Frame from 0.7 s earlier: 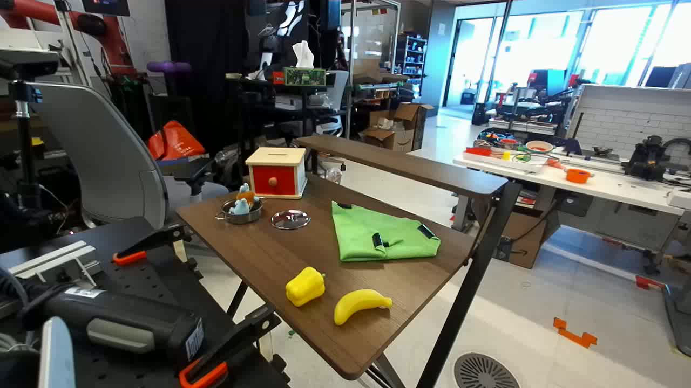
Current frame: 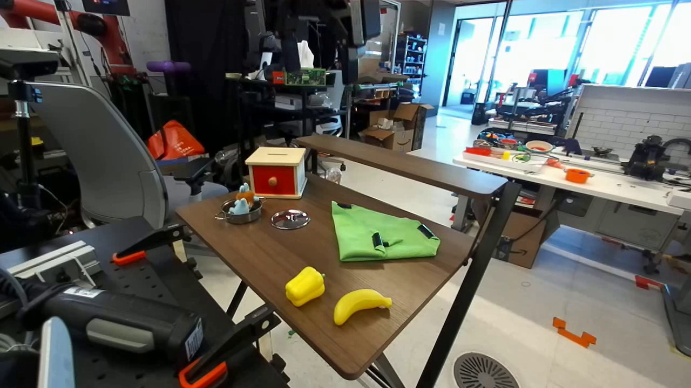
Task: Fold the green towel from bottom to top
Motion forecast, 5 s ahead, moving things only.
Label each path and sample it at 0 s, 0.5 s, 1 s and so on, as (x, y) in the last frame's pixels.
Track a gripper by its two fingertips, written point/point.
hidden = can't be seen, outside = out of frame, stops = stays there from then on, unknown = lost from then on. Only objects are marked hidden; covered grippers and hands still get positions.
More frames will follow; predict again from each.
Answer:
green towel: (379, 235) (379, 235) (379, 235) (379, 235) (380, 235) (381, 237) (383, 238) (387, 233) (392, 227) (395, 228) (398, 232)
gripper: (350, 84)/(297, 73) (334, 174)/(307, 147) (340, 236)/(323, 203) (352, 262)/(337, 229) (358, 270)/(343, 239) (359, 270)/(351, 254) (360, 262)/(360, 261) (363, 251)/(362, 251) (376, 214)/(375, 213) (383, 209)/(383, 208) (398, 217)/(397, 216)

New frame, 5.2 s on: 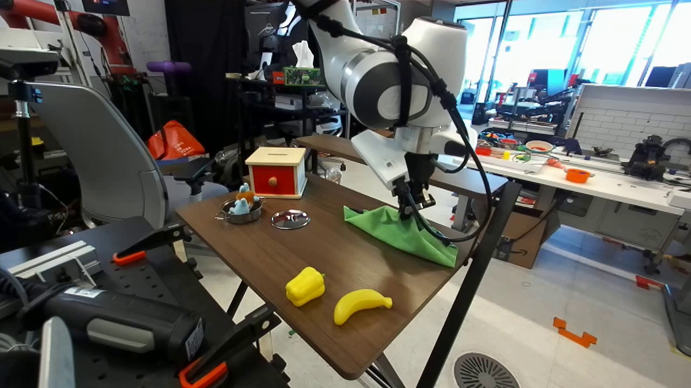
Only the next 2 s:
gripper: (404, 219)/(403, 219) (412, 233)/(411, 232) (417, 242)/(413, 238) (423, 246)/(406, 226) (426, 210)/(401, 186)

